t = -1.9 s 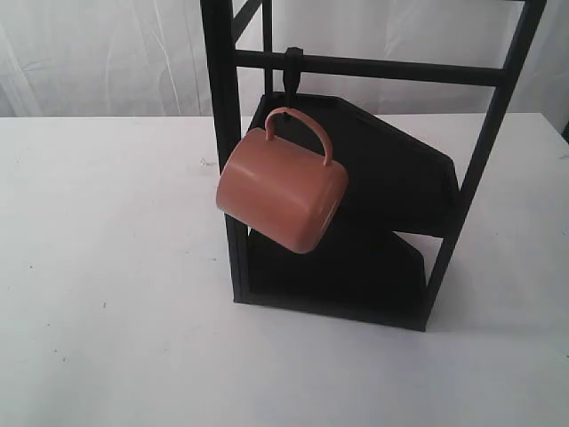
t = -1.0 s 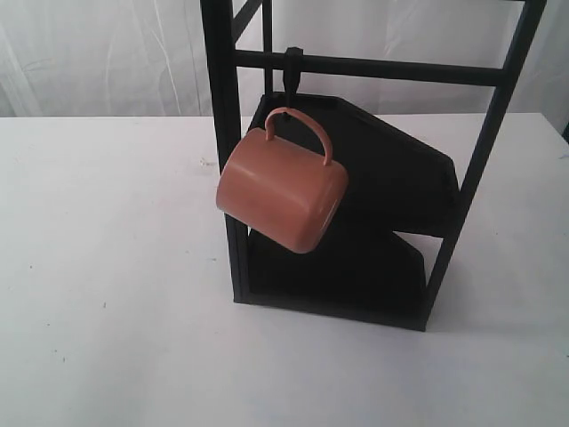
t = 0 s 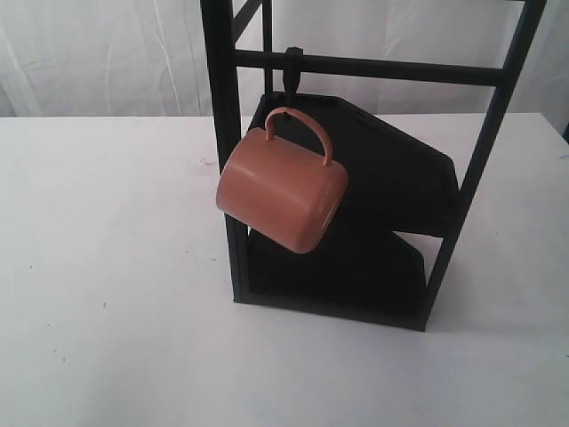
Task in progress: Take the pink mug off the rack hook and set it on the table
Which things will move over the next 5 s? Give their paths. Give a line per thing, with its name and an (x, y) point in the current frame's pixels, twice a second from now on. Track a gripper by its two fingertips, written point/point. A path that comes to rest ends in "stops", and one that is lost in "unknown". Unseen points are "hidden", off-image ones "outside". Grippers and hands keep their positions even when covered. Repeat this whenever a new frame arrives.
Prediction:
robot's left gripper: outside (58, 255)/(59, 258) (121, 229)/(121, 235) (143, 214)/(143, 220) (144, 164)/(152, 202) (180, 157)/(193, 235) (169, 125)/(200, 185) (202, 190)/(225, 244) (232, 178)/(255, 234) (248, 192)/(266, 253) (255, 189)/(274, 247)

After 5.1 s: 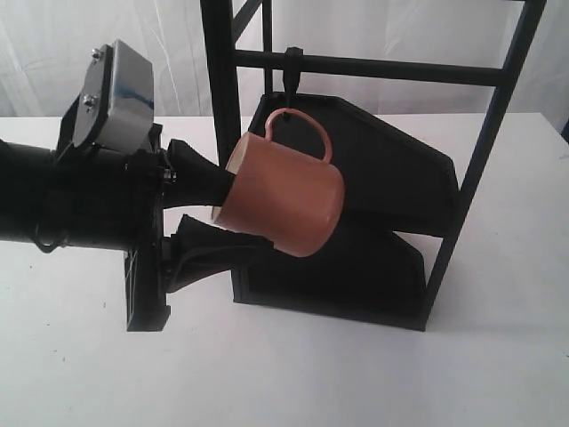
pink mug: (280, 189) (284, 189) (281, 183) (262, 160) (243, 137) (94, 306) (85, 294) (82, 290) (68, 275) (28, 206) (43, 175)
robot's left gripper: (256, 195)/(274, 252) (263, 209)/(269, 225) (264, 212)/(268, 222) (268, 211)/(271, 221) (214, 177)/(217, 192) (77, 330)/(81, 342) (66, 321)/(70, 332) (66, 320)/(70, 331) (74, 282)/(81, 290) (48, 197)/(57, 203) (45, 197)/(55, 202)

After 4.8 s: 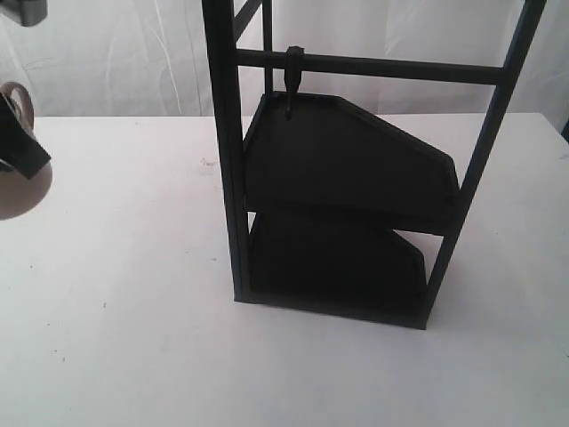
pink mug: (4, 165) (100, 191) (121, 204) (136, 226) (146, 241) (152, 245) (156, 247) stops
robot's left gripper: (7, 156)/(18, 161) (124, 181)/(133, 184) (148, 196)/(157, 198) (160, 210)/(169, 212) (167, 242)/(176, 244) (176, 233)/(184, 235) (180, 238)/(189, 240) (179, 241)/(187, 242) (179, 245)/(187, 247) (161, 247)/(204, 256) (160, 224)/(211, 235)

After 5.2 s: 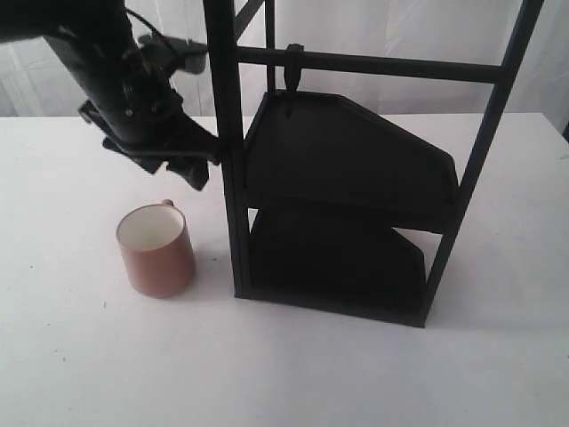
robot's left gripper: (158, 174)/(210, 185) (71, 64)/(84, 69) (8, 28)/(14, 30) outside outside outside outside outside outside outside outside

